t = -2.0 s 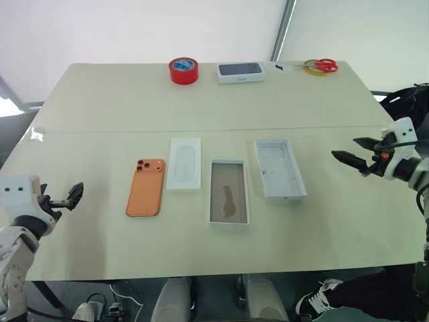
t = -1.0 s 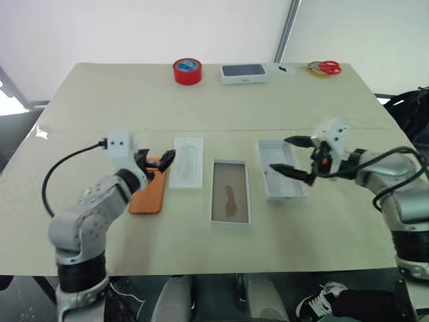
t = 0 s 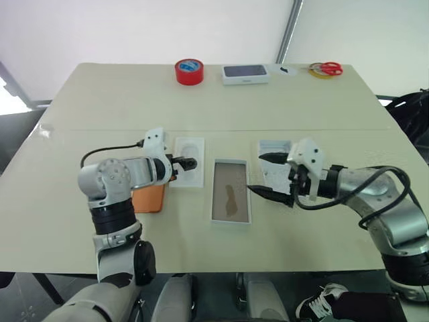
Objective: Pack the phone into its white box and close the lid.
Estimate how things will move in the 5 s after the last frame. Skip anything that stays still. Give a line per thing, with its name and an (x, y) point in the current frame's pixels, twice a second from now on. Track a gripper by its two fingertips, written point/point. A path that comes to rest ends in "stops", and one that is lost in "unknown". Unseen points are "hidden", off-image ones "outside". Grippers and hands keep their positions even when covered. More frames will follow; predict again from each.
white insert tray: (186, 163) (192, 161) (179, 148) (169, 136) (198, 150) (211, 167) (211, 171) (211, 172) (211, 172) (210, 174) (209, 177)
white box base with brown interior: (231, 193) (231, 193) (231, 188) (217, 176) (214, 173) (214, 173) (212, 174) (211, 174) (211, 174) (210, 176) (209, 179)
left gripper: (196, 163)/(183, 171) (187, 169)/(185, 172) (172, 152)/(170, 155) (161, 143)/(160, 146) (188, 156)/(189, 164) (208, 167)/(203, 173) (185, 154)/(169, 156) (170, 167)/(151, 160) (167, 181)/(149, 169) (168, 183)/(149, 171) (171, 191)/(154, 176)
right gripper: (247, 187)/(258, 157) (241, 233)/(243, 199) (231, 221)/(233, 215) (223, 207)/(222, 197) (237, 188)/(239, 167) (242, 178)/(246, 155) (227, 158)/(227, 151) (213, 157)/(213, 155) (205, 163)/(205, 160) (205, 188)/(205, 186) (205, 195)/(205, 193)

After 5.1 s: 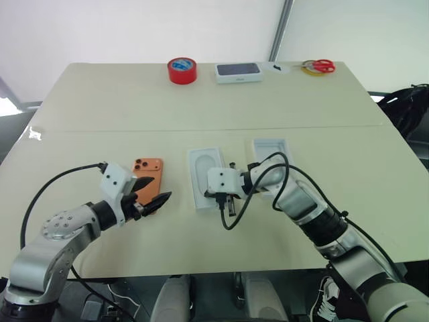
orange phone: (146, 187) (146, 187) (146, 187) (146, 187) (146, 187) (150, 186) (155, 185) (153, 183) (152, 180) (153, 171) (168, 160)
left gripper: (172, 193)/(155, 178) (170, 194)/(153, 179) (170, 193)/(153, 179) (167, 191)/(149, 177) (137, 190)/(125, 195) (148, 190)/(133, 196) (162, 190)/(144, 198) (163, 188)/(151, 196) (157, 177)/(150, 185) (152, 170)/(147, 176) (163, 160)/(160, 165)
right gripper: (204, 196)/(204, 194) (197, 166)/(197, 164) (202, 161)/(202, 159) (199, 162)/(199, 160) (165, 188)/(165, 185) (166, 190)/(166, 188) (169, 192)/(169, 189) (167, 193)/(167, 191) (169, 187)/(169, 185) (176, 173)/(176, 171) (193, 163)/(193, 161)

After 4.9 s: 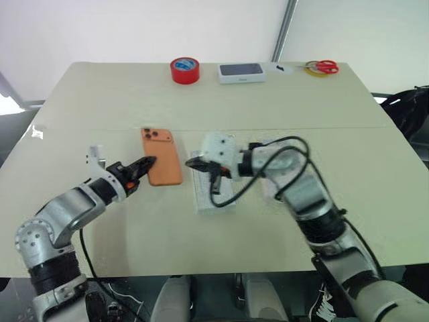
orange phone: (162, 157) (194, 170) (209, 174) (212, 176) (214, 178) (213, 178) (211, 178) (211, 178) (210, 178) (209, 177) (217, 178)
left gripper: (156, 158)/(153, 162) (189, 170)/(186, 174) (199, 171)/(196, 176) (186, 166)/(183, 172) (173, 162)/(170, 168) (179, 178)/(177, 181) (164, 197)/(162, 199) (159, 200)/(158, 202) (161, 197)/(160, 199) (172, 183)/(171, 185) (198, 180)/(197, 182)
right gripper: (185, 164)/(185, 162) (223, 161)/(223, 159) (239, 162)/(239, 160) (242, 165)/(242, 163) (245, 168)/(245, 166) (240, 168)/(240, 166) (203, 175)/(203, 173) (193, 177)/(193, 175) (196, 176)/(196, 174) (236, 164)/(236, 162) (237, 182)/(237, 179)

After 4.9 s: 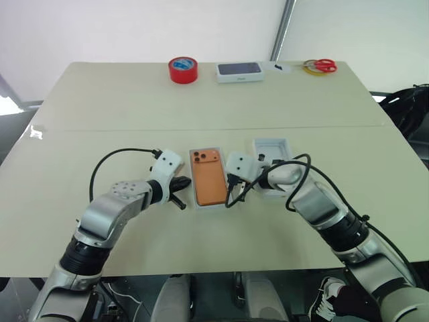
orange phone: (210, 177) (245, 181) (275, 190) (279, 195) stops
white box base with brown interior: (210, 180) (244, 183) (275, 193) (280, 197) stops
white box lid with phone picture: (278, 168) (290, 170) (307, 168) (310, 167) (310, 167) (310, 167) (315, 164) (291, 150) (227, 162) (245, 173) (260, 181)
left gripper: (191, 180)/(190, 182) (226, 179)/(226, 181) (254, 191)/(254, 193) (250, 191)/(249, 192) (228, 184)/(227, 186) (229, 191)/(227, 193) (227, 197)/(227, 199) (211, 177)/(210, 179) (206, 164)/(205, 166) (236, 168)/(236, 170) (248, 172)/(247, 174)
right gripper: (230, 180)/(230, 178) (263, 188)/(263, 186) (292, 192)/(292, 189) (302, 200)/(302, 197) (304, 182)/(320, 159) (298, 179)/(302, 160) (294, 170)/(297, 168) (277, 152)/(280, 150) (221, 161)/(223, 160) (249, 161)/(251, 159) (273, 165)/(275, 161)

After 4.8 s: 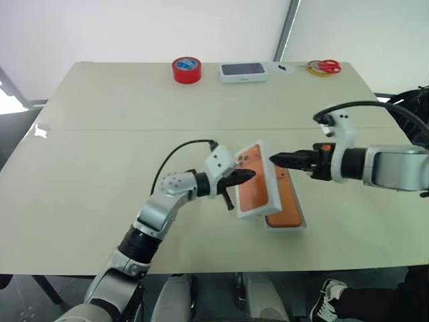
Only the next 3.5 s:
white box lid with phone picture: (257, 179) (264, 183) (270, 187) (277, 191) (284, 196) (283, 196) stops
left gripper: (255, 172)/(255, 174) (237, 171)/(236, 173) (236, 175)/(236, 177) (248, 183)/(248, 185) (260, 191)/(259, 193) (244, 178)/(243, 179) (224, 161)/(223, 163) (191, 151)/(190, 153)
right gripper: (269, 159)/(271, 157) (278, 173)/(280, 167) (286, 180)/(287, 173) (294, 184)/(294, 178) (302, 187)/(302, 183) (305, 178)/(305, 174) (308, 165)/(309, 162) (313, 144)/(314, 142)

